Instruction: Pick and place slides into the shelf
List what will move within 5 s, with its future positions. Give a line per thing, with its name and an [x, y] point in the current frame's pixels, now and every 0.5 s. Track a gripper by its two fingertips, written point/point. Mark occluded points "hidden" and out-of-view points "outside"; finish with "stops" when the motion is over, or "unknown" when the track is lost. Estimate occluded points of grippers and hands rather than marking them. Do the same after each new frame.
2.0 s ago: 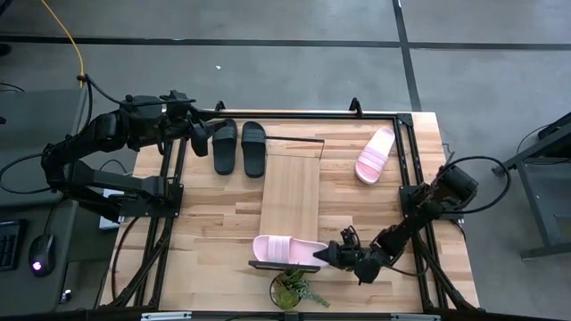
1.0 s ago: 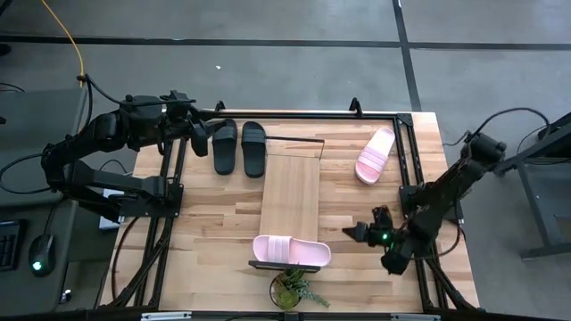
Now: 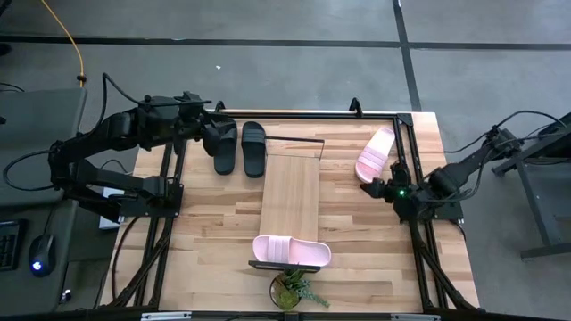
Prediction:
robot's left gripper: [229, 117]/[235, 125] [236, 117]/[243, 125] [236, 116]/[242, 123] [236, 116]/[243, 123] [236, 116]/[243, 123] [237, 116]/[243, 124] stops
robot's right gripper: [360, 186]/[368, 188] [379, 167]/[384, 170] [384, 146]/[386, 149] [383, 126]/[387, 128] [388, 115]/[398, 117] [390, 125]/[401, 125] [386, 124]/[397, 124] [386, 131]/[396, 130] [392, 138]/[403, 135] [393, 144]/[405, 139] [375, 166]/[386, 159]

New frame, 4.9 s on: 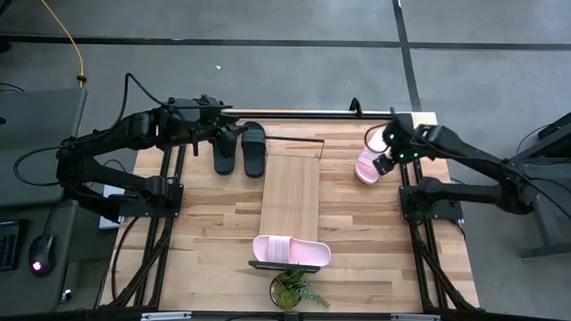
robot's right gripper: [379, 164]/[390, 157] [371, 170]/[381, 160] [364, 178]/[373, 167] [362, 182]/[371, 172] [370, 190]/[380, 180] [366, 184]/[375, 174] [367, 174]/[377, 165] [368, 172]/[378, 163] [370, 168]/[380, 159] [373, 164]/[383, 155] [375, 166]/[381, 160]

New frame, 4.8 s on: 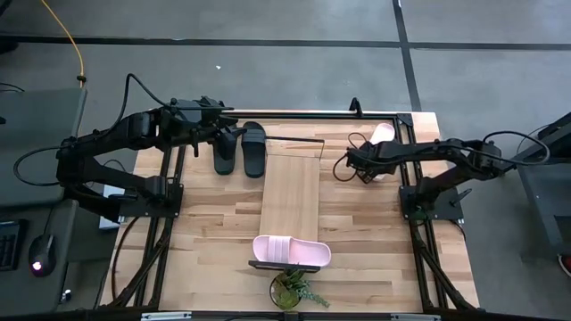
pink slide sandal: [379, 151] [376, 148] [373, 146] [368, 143] [355, 134] [342, 125] [321, 124] [302, 135] [291, 144] [287, 144] [285, 138]
robot's left gripper: [238, 121]/[245, 129] [238, 121]/[245, 129] [238, 121]/[245, 129] [237, 121]/[244, 129] [236, 123]/[242, 132] [240, 124]/[245, 135] [250, 121]/[253, 135] [251, 119]/[254, 141] [253, 124]/[256, 144] [260, 130]/[259, 149] [260, 137]/[260, 140]
robot's right gripper: [374, 165]/[383, 156] [375, 166]/[375, 166] [373, 158]/[373, 158] [367, 149]/[367, 149] [357, 141]/[357, 141] [352, 125]/[352, 125] [338, 123]/[338, 123] [323, 135]/[323, 135] [314, 139]/[314, 139] [313, 138]/[313, 138] [314, 133]/[314, 133]

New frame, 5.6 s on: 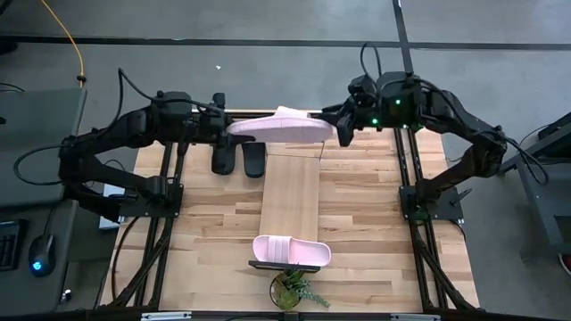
pink slide sandal: [280, 128] [263, 103] [275, 110] [280, 111] [284, 111] [288, 113] [291, 117] [293, 116] [295, 117] [298, 119] [302, 119]
robot's left gripper: [254, 131]/[254, 134] [235, 112]/[236, 116] [247, 113]/[247, 117] [254, 115]/[254, 118] [257, 115]/[256, 118] [272, 118]/[271, 120] [275, 116]/[274, 119] [275, 116]/[274, 119] [280, 110]/[279, 113] stops
robot's right gripper: [319, 117]/[322, 113] [339, 88]/[344, 82] [331, 105]/[335, 99] [315, 116]/[319, 110] [305, 115]/[309, 109] [306, 108]/[311, 102] [302, 117]/[306, 111] [311, 112]/[316, 106] [312, 112]/[317, 107] [308, 119]/[314, 115] [311, 118]/[311, 118]

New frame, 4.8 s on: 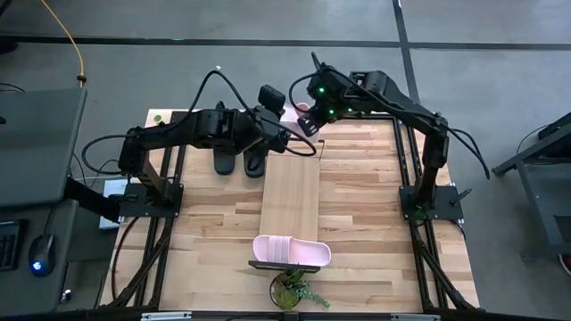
pink slide sandal: [299, 120] [307, 117] [315, 114] [316, 117] [313, 129] [309, 140] [301, 143] [301, 144] [299, 137] [285, 128] [270, 119]
robot's left gripper: [282, 109]/[281, 112] [281, 105]/[280, 114] [277, 113]/[279, 128] [269, 125]/[271, 138] [261, 127]/[261, 144] [264, 128]/[265, 147] [273, 132]/[273, 150] [270, 142]/[270, 148] [265, 140]/[265, 141] [251, 138]/[251, 140] [233, 123]/[234, 124]
robot's right gripper: [311, 119]/[312, 118] [312, 116]/[313, 115] [321, 99]/[321, 99] [314, 103]/[314, 103] [302, 118]/[302, 118] [296, 126]/[296, 126] [285, 129]/[285, 129] [284, 132]/[284, 132] [284, 123]/[284, 121] [292, 99]/[294, 95] [303, 97]/[305, 95]

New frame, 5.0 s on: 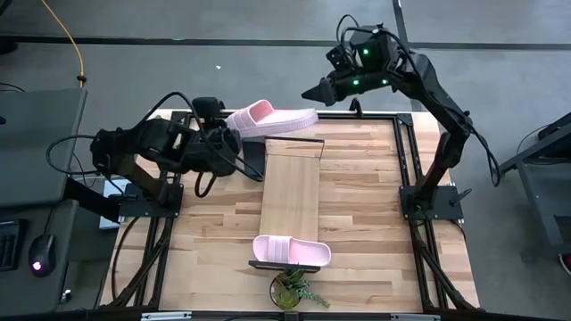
pink slide sandal: [270, 119] [269, 102] [269, 85] [274, 79] [277, 77] [280, 77] [282, 77] [286, 79] [291, 76] [299, 71] [307, 72]
robot's left gripper: [233, 123]/[234, 124] [230, 111]/[230, 113] [227, 85]/[227, 86] [235, 76]/[236, 78] [237, 77]/[237, 79] [244, 76]/[244, 77] [245, 75]/[246, 78] [252, 85]/[253, 91] [253, 85]/[257, 103] [236, 91]/[243, 109] [213, 88]/[221, 103]
robot's right gripper: [303, 97]/[305, 95] [311, 77]/[313, 78] [313, 82]/[315, 83] [315, 76]/[319, 83] [314, 78]/[321, 86] [311, 75]/[316, 83] [312, 79]/[313, 81] [313, 80]/[314, 81] [319, 71]/[320, 72] [332, 69]/[333, 69] [348, 77]/[348, 77]

